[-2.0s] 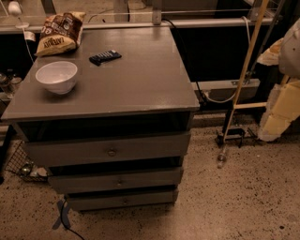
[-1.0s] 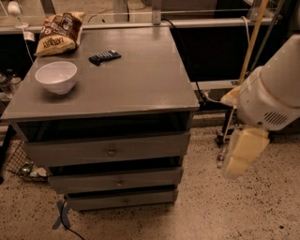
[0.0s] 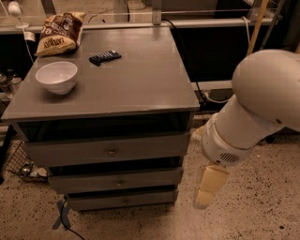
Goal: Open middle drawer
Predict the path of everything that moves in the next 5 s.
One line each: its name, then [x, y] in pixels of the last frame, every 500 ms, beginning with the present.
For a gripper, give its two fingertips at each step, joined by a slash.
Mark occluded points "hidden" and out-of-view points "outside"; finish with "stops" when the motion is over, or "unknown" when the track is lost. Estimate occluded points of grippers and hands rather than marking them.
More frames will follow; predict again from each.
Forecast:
robot gripper: [192, 135]/[199, 207] [175, 151]/[182, 217] [159, 164]/[165, 222] [152, 168]/[157, 224] [153, 169]/[157, 223] [151, 171]/[154, 221] [150, 170]/[151, 218] [150, 168]/[150, 214] [151, 166]/[150, 211] [151, 164]/[149, 207] [150, 161]/[148, 202]

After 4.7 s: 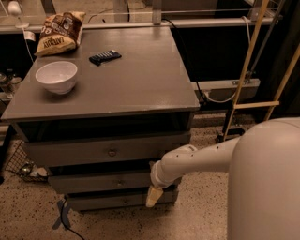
robot gripper: [150, 163]/[149, 206] [149, 160]/[147, 201] [147, 161]/[145, 195] [144, 163]/[141, 189] [142, 166]/[140, 185] stops

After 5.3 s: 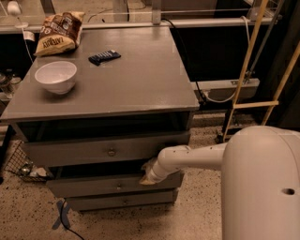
gray wooden drawer: [115, 179] [115, 180] [115, 181] [115, 183] [115, 184] [115, 186] [115, 189] [115, 191] [115, 192] stops
robot gripper: [142, 168]/[140, 182] [142, 170]/[140, 185] [142, 172]/[140, 187] [143, 175]/[140, 190] [143, 179]/[141, 194] [143, 182]/[141, 197] [143, 187]/[142, 202] [144, 191]/[144, 205] [146, 194]/[145, 209] [146, 195]/[145, 211] [146, 195]/[145, 211]

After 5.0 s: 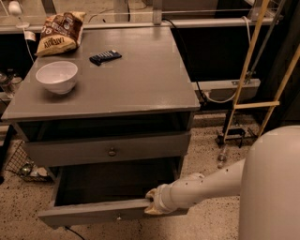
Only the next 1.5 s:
robot gripper: [146, 195]/[145, 211] [149, 192]/[146, 218] [153, 182]/[149, 231] [154, 179]/[150, 229]

